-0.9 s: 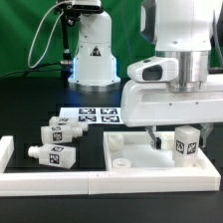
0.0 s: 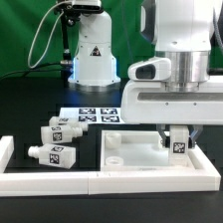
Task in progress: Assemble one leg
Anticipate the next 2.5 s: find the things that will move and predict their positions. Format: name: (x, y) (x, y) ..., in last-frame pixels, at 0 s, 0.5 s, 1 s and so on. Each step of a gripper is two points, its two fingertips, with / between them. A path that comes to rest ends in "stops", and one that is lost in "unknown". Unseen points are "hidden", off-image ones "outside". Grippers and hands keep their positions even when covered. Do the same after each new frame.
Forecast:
white table leg with markers: (179, 145) (182, 145) (182, 146) (183, 146) (185, 146) (186, 146)
white square tabletop: (149, 152) (153, 153) (152, 153) (152, 153) (153, 153) (155, 153)
gripper: (171, 148)/(186, 148) (181, 146)/(192, 151) (180, 146)/(186, 152) (190, 147)/(189, 153) (190, 147)/(189, 153) (204, 110)/(208, 118)

